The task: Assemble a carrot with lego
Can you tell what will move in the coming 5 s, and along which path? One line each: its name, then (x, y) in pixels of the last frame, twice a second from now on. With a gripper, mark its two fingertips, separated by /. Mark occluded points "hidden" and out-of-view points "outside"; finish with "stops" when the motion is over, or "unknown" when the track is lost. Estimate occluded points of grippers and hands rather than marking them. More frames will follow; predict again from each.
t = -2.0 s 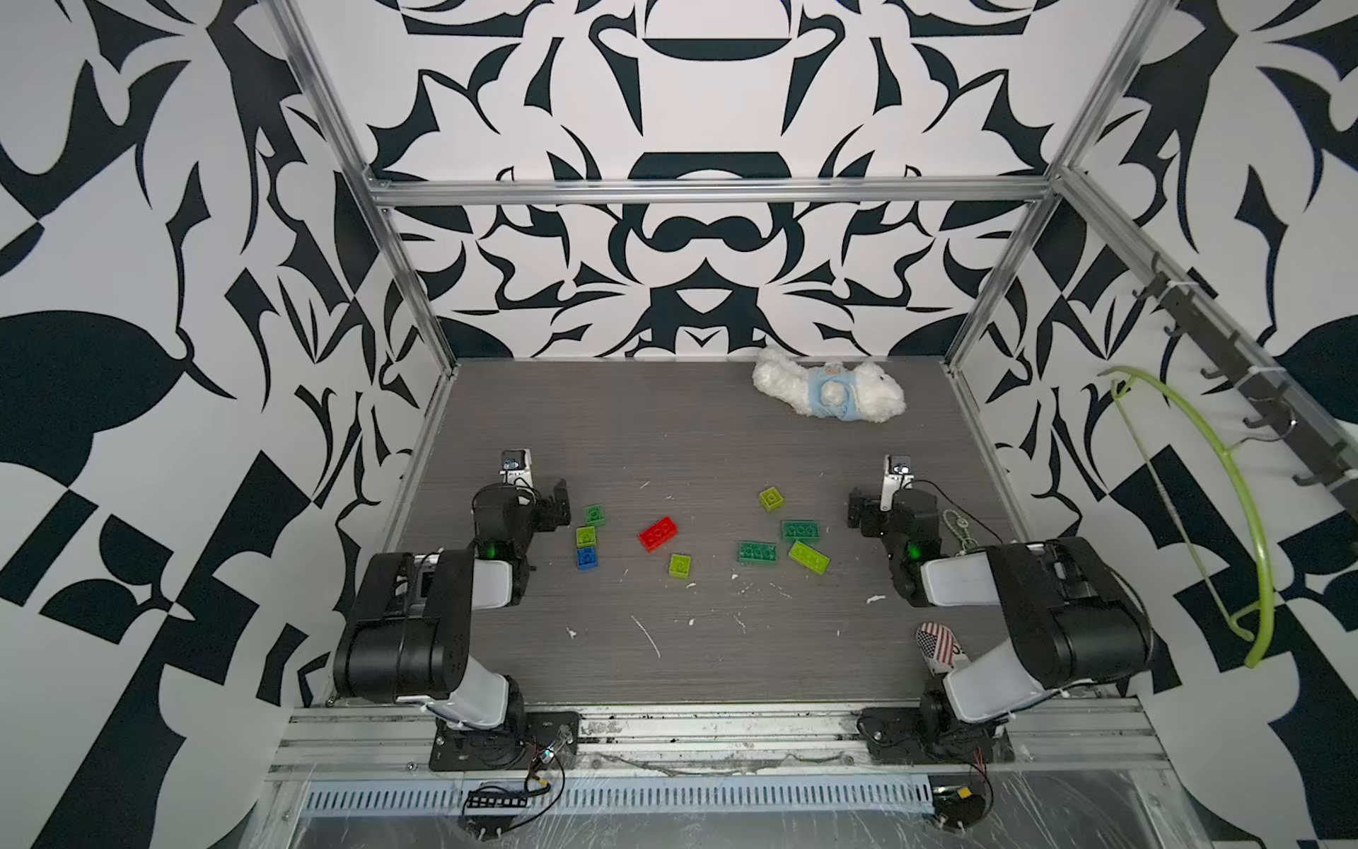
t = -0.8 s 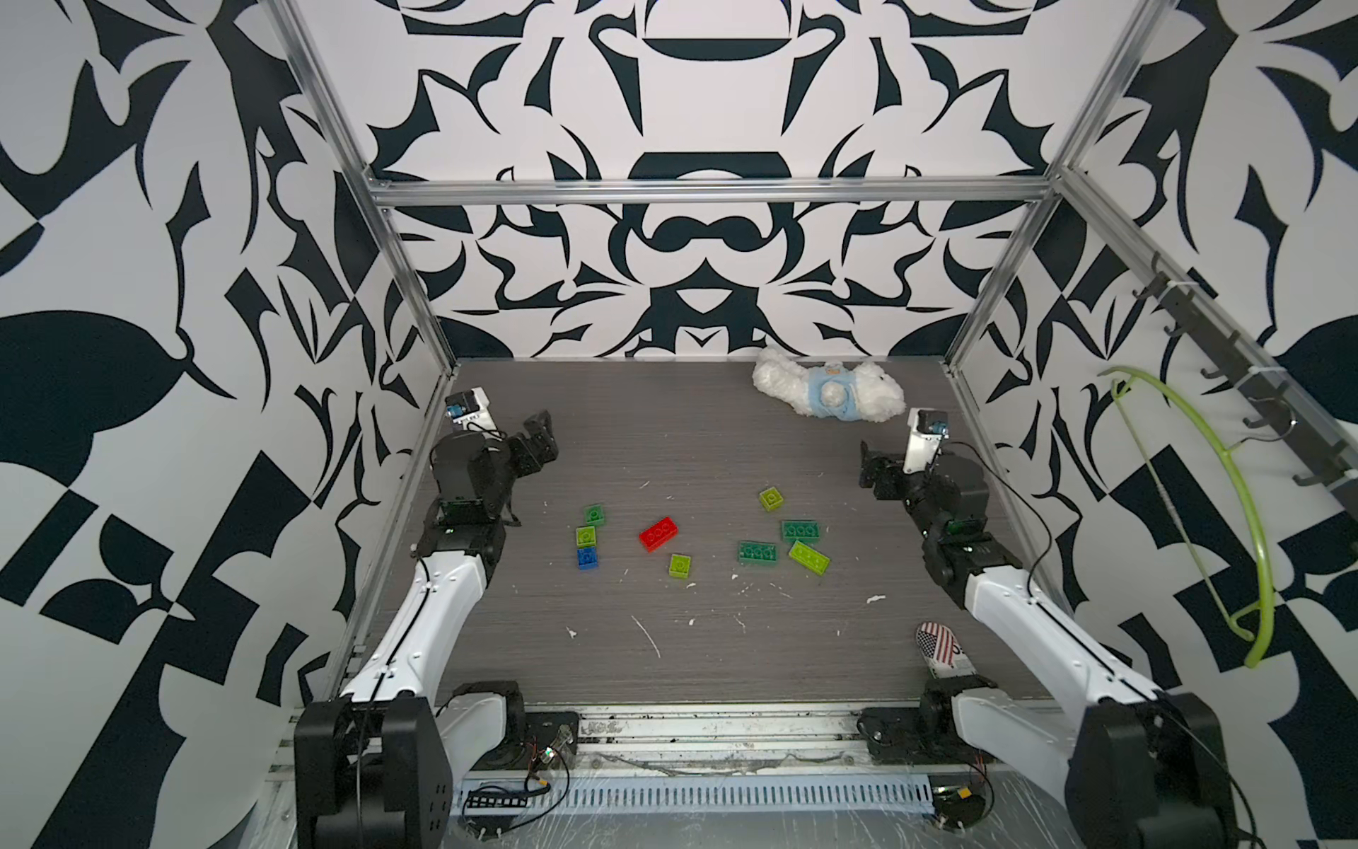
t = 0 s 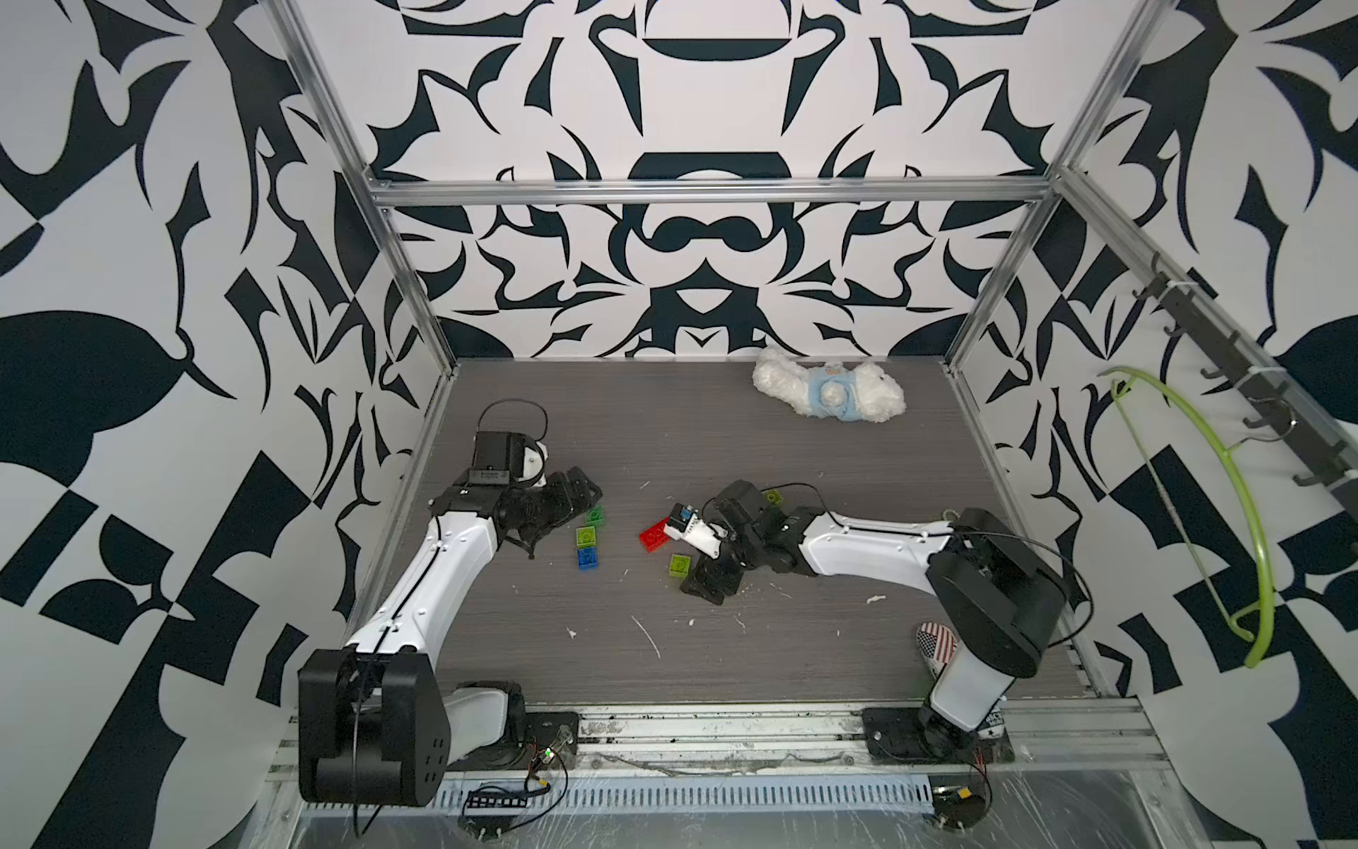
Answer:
small blue brick: (586, 558) (586, 558) (586, 558) (586, 558) (586, 558) (603, 562) (685, 592) (700, 586) (700, 586) (700, 586) hidden
small lime brick: (679, 565) (679, 565) (679, 565) (719, 526) (702, 569) (705, 569) (753, 548) (762, 550) (728, 568) (694, 574) (696, 582)
robot's left gripper: (561, 517)/(599, 493) (555, 525)/(595, 500) (553, 532)/(594, 508) (572, 567)/(604, 556) (577, 558)/(602, 551) (598, 561)/(618, 557) (673, 592)/(693, 590) (679, 586)/(718, 582) (601, 527)/(640, 511) (570, 521)/(608, 504) (571, 521)/(609, 504)
robot's right gripper: (680, 584)/(697, 547) (670, 575)/(680, 548) (667, 568)/(672, 553) (700, 530)/(707, 517) (684, 582)/(689, 568) (686, 583)/(691, 568) (745, 551)/(754, 539) (756, 548)/(766, 537) (708, 580)/(711, 564) (686, 590)/(685, 573) (689, 592)/(687, 575)

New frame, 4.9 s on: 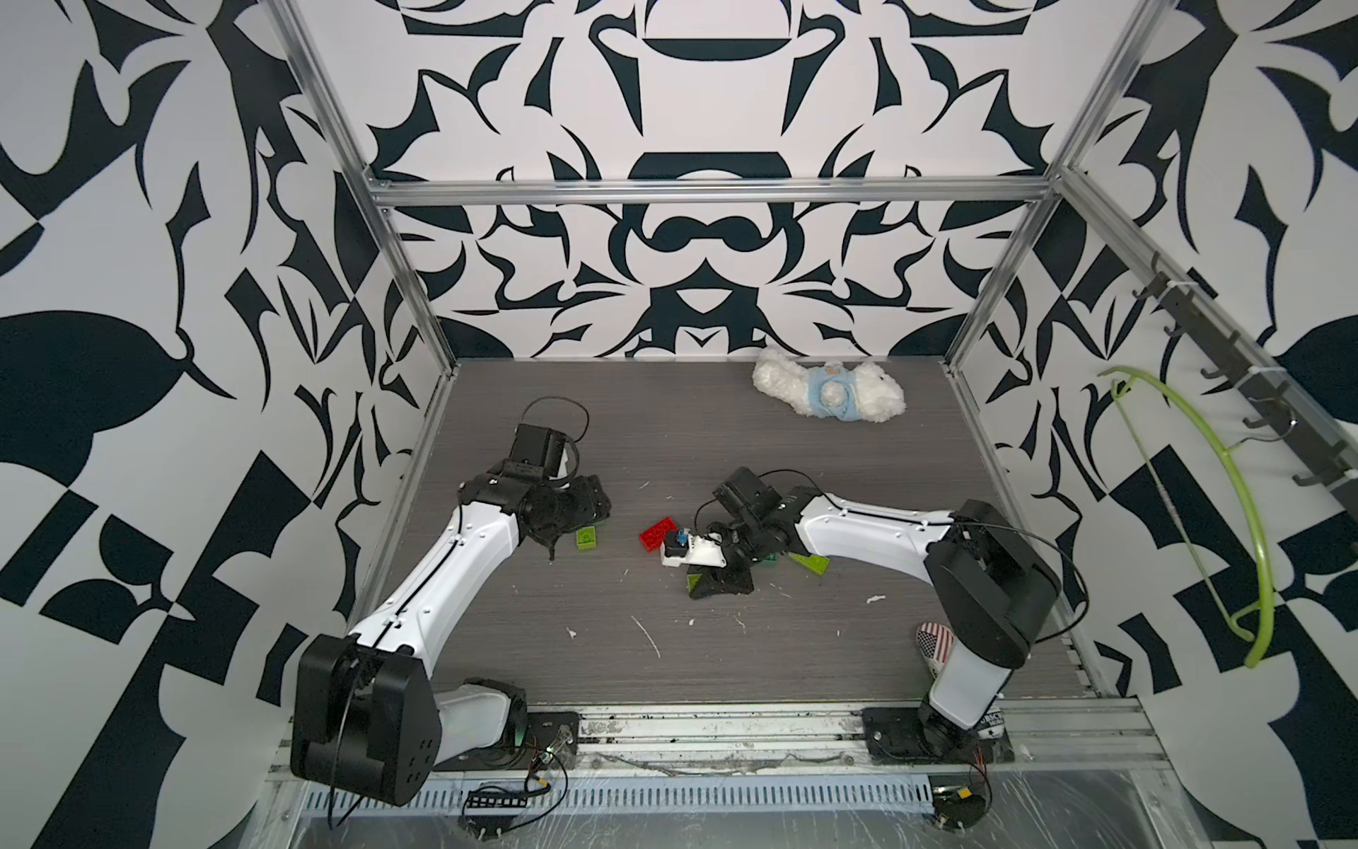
long dark green brick: (757, 552) (757, 552) (757, 552) hidden hidden (757, 552) (757, 552) (757, 552) (757, 550) (714, 554) (697, 570)
robot's right gripper: (689, 592)/(686, 575) (690, 591)/(688, 574) (690, 591)/(688, 574) (689, 591)/(687, 575) (688, 598)/(687, 569) (724, 543)/(735, 505) (754, 571)/(761, 536) (752, 565)/(757, 533) (749, 559)/(751, 543) (708, 563)/(707, 545) (690, 581)/(688, 564)

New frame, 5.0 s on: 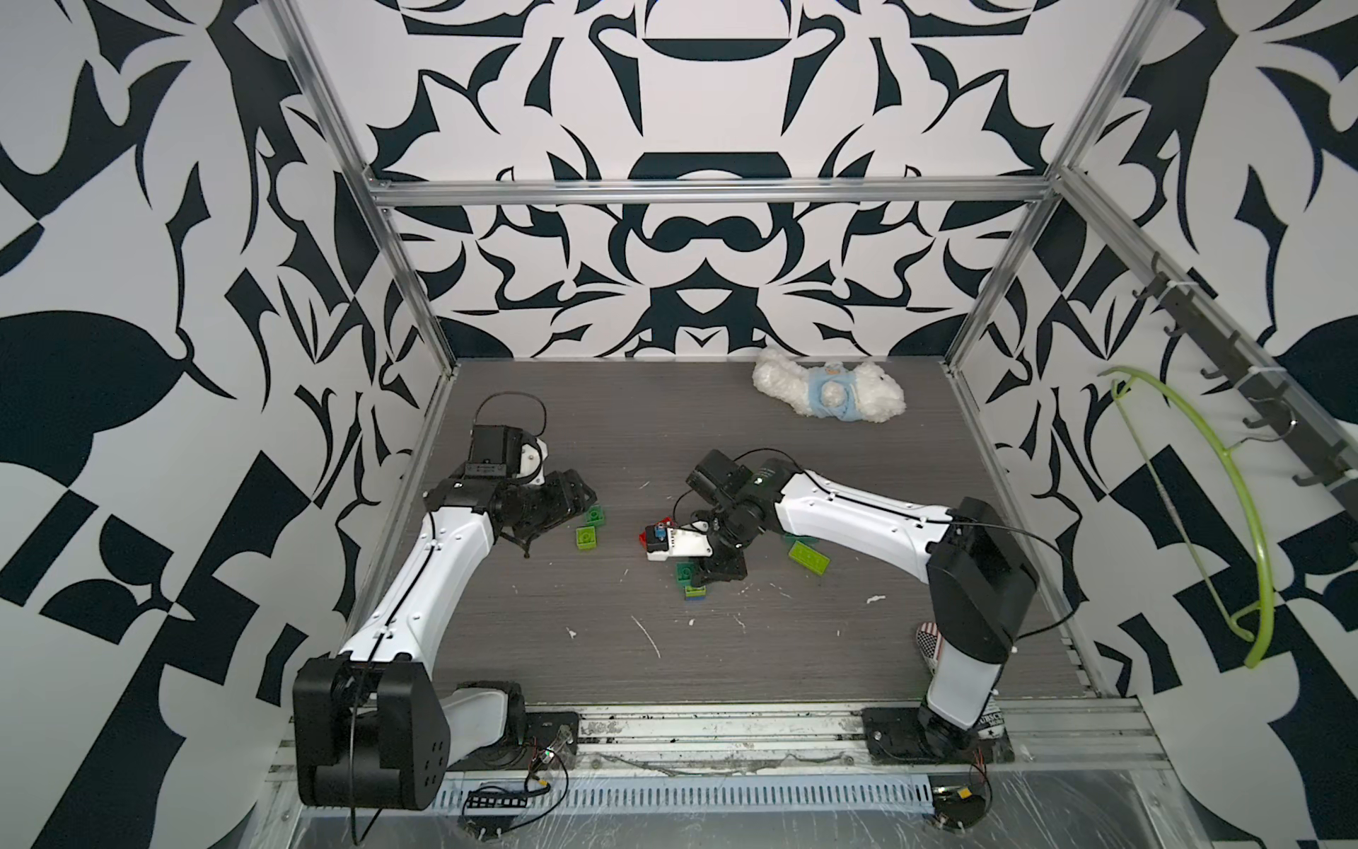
robot's left gripper: (560, 515)/(594, 497) (561, 515)/(594, 497) (561, 516)/(595, 498) (562, 517)/(595, 499) (562, 519)/(595, 500) (562, 518)/(595, 500) (564, 516)/(597, 498) (576, 510)/(606, 492) (602, 510)/(632, 495) stops
robot's right gripper: (689, 581)/(687, 564) (689, 585)/(687, 568) (688, 584)/(687, 567) (687, 584)/(686, 567) (686, 584)/(685, 567) (687, 586)/(687, 568) (688, 596)/(687, 560) (751, 507)/(767, 474) (800, 528)/(813, 497) (802, 543)/(812, 513) (793, 526)/(803, 504)

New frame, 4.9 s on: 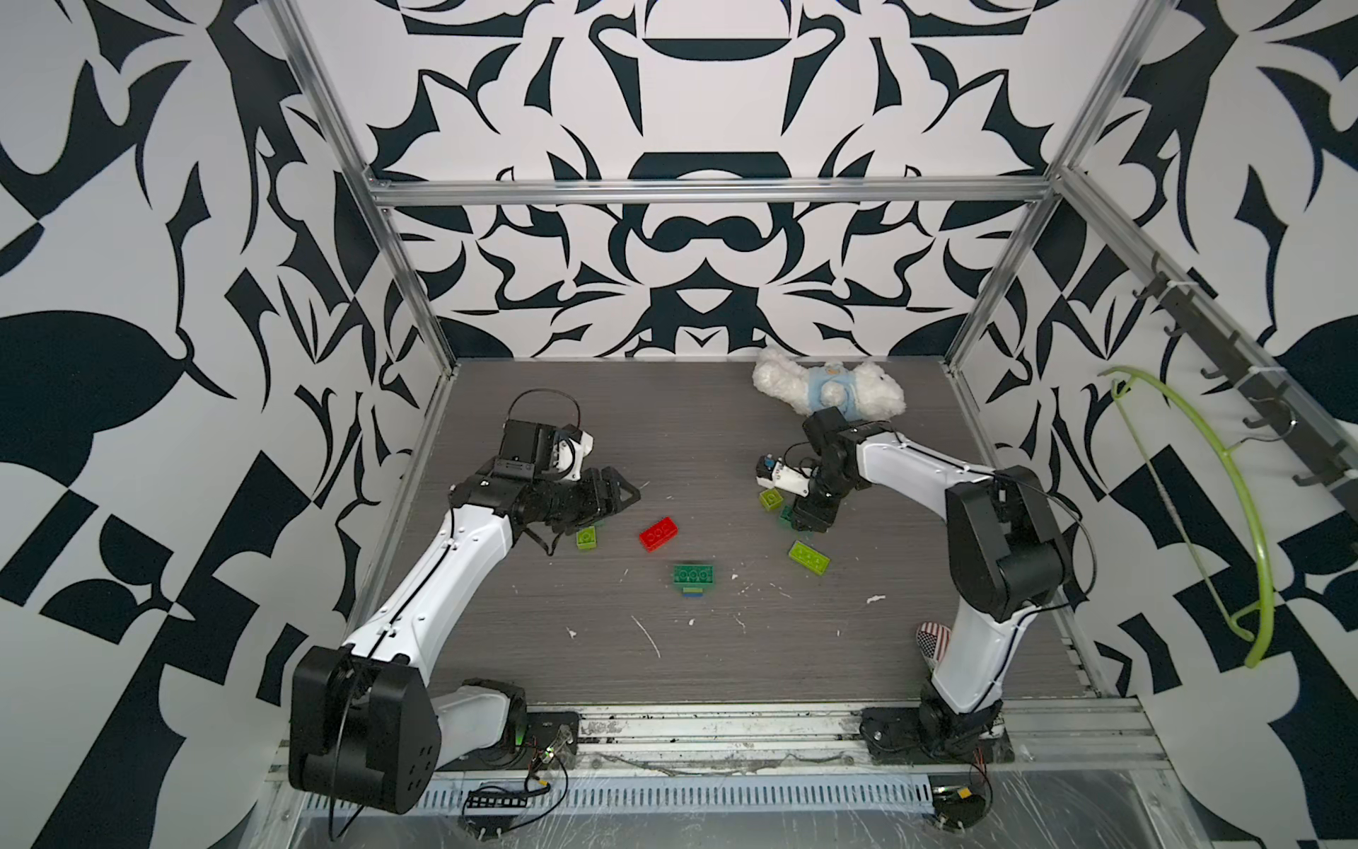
long dark green brick: (800, 514) (800, 515) (800, 518) (761, 526) (719, 545) (693, 567) stops
robot's left gripper: (608, 510)/(638, 496) (607, 509)/(638, 494) (606, 508)/(637, 493) (598, 508)/(631, 495) (573, 509)/(607, 494) stops
robot's right gripper: (793, 525)/(803, 502) (791, 524)/(799, 507) (790, 527)/(797, 512) (784, 513)/(789, 499) (705, 557)/(704, 538) (690, 581)/(689, 563) (687, 578)/(687, 560) stops

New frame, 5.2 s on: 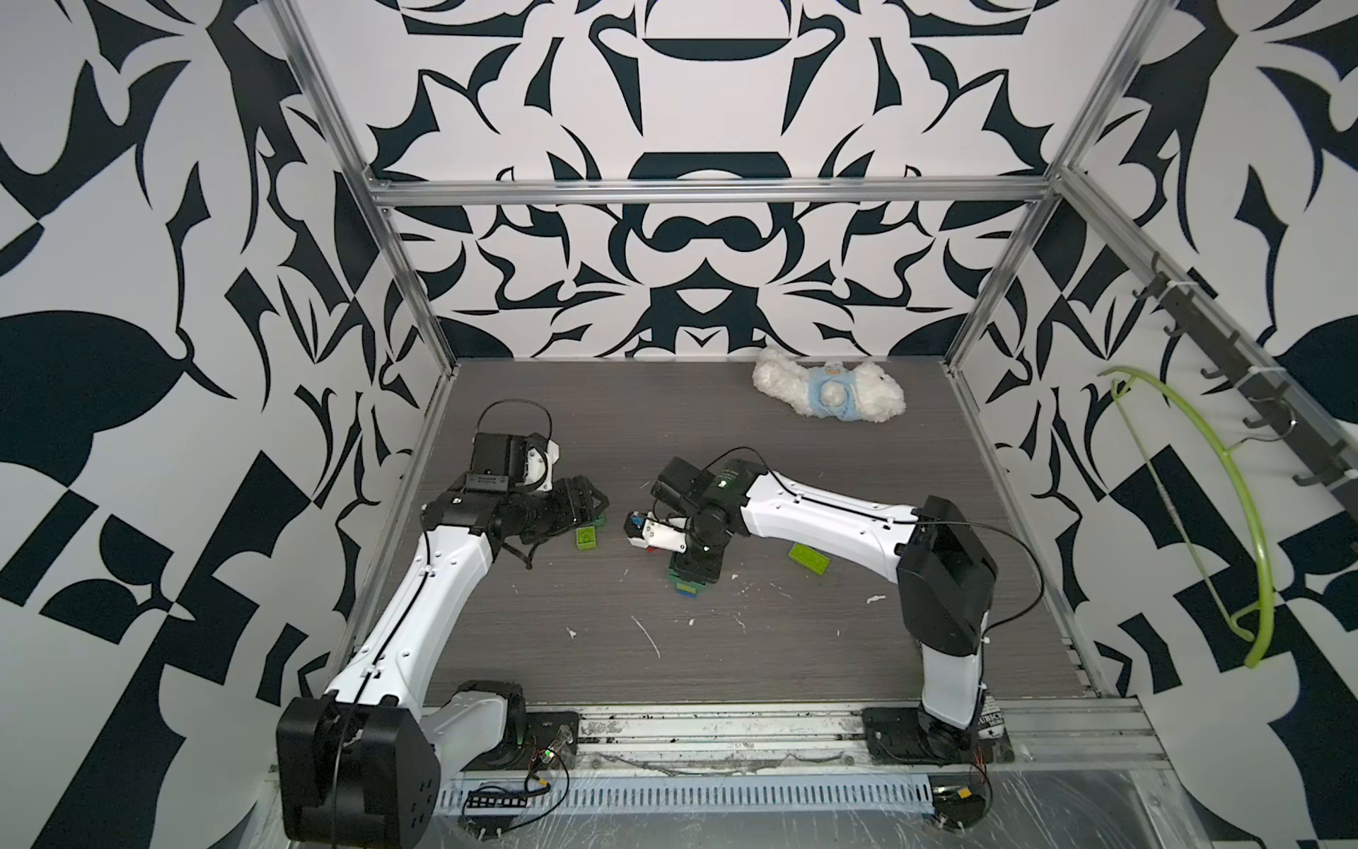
robot's left gripper: (572, 517)/(606, 502) (572, 517)/(606, 502) (573, 517)/(607, 502) (573, 518)/(607, 503) (573, 518)/(607, 503) (574, 518)/(607, 503) (573, 518)/(607, 503) (573, 518)/(607, 503) (582, 510)/(617, 498) (641, 505)/(674, 523) (651, 518)/(674, 539)
robot's right gripper: (680, 575)/(684, 558) (678, 575)/(685, 559) (678, 576)/(687, 561) (677, 576)/(686, 561) (675, 576)/(684, 561) (672, 578)/(682, 564) (675, 584)/(685, 570) (668, 580)/(680, 560) (682, 571)/(704, 533) (734, 529)/(762, 507) (742, 534)/(768, 513)

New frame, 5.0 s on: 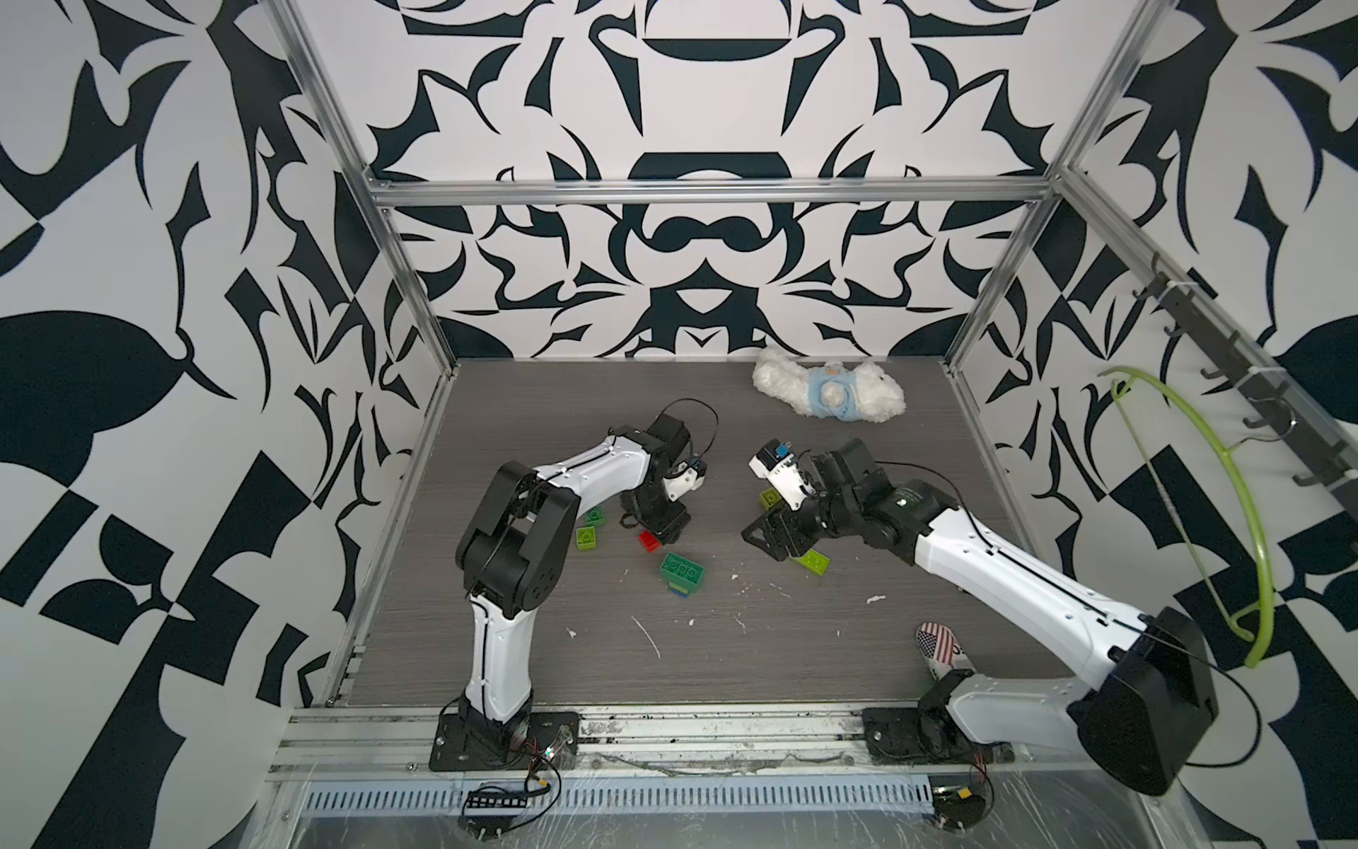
long red brick: (658, 533) (649, 535) hidden (685, 569) (684, 567) (687, 559) (686, 561) (681, 565) (681, 565) hidden hidden
robot's left gripper: (650, 518)/(674, 540) (650, 526)/(661, 538) (651, 509)/(658, 528) (691, 562)/(686, 582) (695, 559)/(688, 577) (698, 553)/(691, 571) (697, 556)/(689, 574) stops
robot's right gripper: (742, 534)/(768, 513) (743, 536)/(767, 515) (769, 517)/(795, 501) stops

